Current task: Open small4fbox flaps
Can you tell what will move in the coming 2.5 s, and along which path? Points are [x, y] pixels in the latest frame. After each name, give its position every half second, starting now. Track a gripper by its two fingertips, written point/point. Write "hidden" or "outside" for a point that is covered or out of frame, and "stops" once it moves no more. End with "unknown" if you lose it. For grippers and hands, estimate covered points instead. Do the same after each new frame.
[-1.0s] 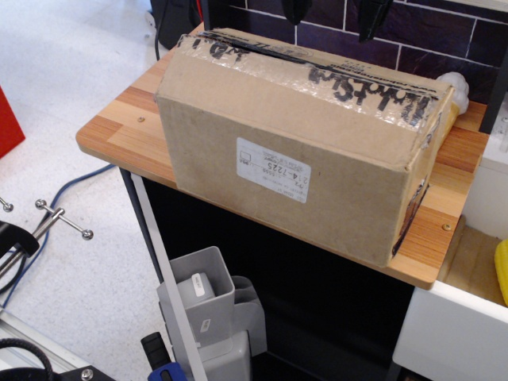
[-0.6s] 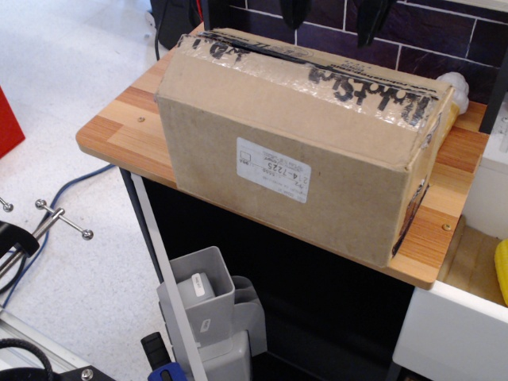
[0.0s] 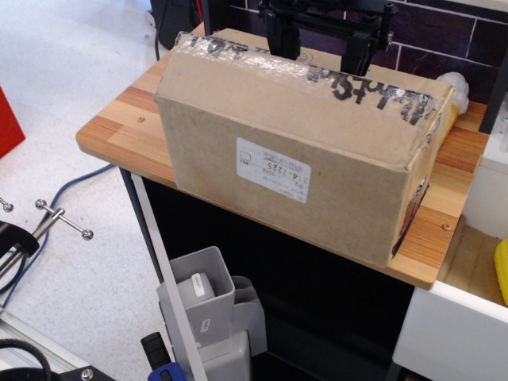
black robot gripper: [287, 68]/[350, 85] [279, 66]/[344, 84] [269, 59]/[340, 78] [261, 83]/[334, 101] [256, 109]/[331, 125] [252, 140]/[326, 156]

